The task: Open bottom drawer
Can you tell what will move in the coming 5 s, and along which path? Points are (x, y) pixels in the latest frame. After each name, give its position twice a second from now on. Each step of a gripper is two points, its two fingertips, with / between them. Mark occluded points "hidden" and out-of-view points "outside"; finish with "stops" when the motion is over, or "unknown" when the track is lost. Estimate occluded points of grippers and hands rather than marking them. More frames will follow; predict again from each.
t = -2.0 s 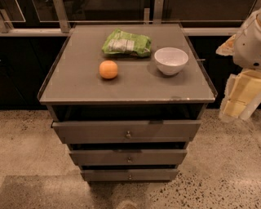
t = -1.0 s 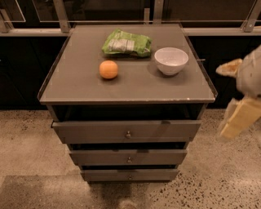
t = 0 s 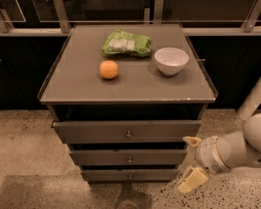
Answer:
robot gripper with yellow fingers: (183, 139)/(181, 192) (184, 145)/(178, 198) (179, 155)/(169, 201) (175, 162)/(162, 202) (174, 165)/(160, 204) (175, 166)/(159, 200) (171, 172)/(154, 199) (171, 175)/(153, 200) (173, 177)/(153, 199) (168, 173)/(148, 191) (167, 172)/(147, 191)

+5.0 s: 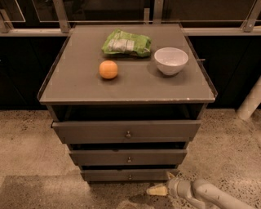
gray drawer with metal knob: (130, 173) (130, 173) (130, 173) (130, 173) (130, 173) (130, 173) (130, 173) (129, 175) (129, 177) (129, 180) (129, 182)
robot gripper with yellow fingers: (167, 172)/(147, 191) (163, 169)/(144, 189) (161, 165)/(142, 184) (162, 165)/(142, 185) (162, 166)/(142, 185) (162, 167)/(142, 183) (162, 167)/(142, 183) (162, 167)/(141, 186) (160, 169)/(142, 192) (159, 173)/(143, 198) (160, 177)/(144, 202)

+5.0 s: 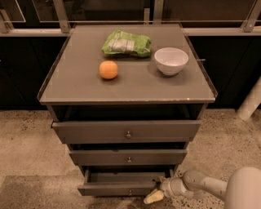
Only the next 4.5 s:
gray drawer with metal knob: (129, 182) (129, 182) (129, 183) (129, 183) (129, 183) (129, 183) (129, 183) (129, 185) stops
robot gripper with yellow fingers: (160, 177)/(144, 202) (160, 178)/(145, 203) (160, 180)/(146, 202) (162, 177)/(147, 200) (165, 168)/(148, 189) (164, 171)/(148, 192) (165, 178)/(148, 198) (166, 183)/(150, 204) (167, 187)/(153, 207) (168, 189)/(157, 207)

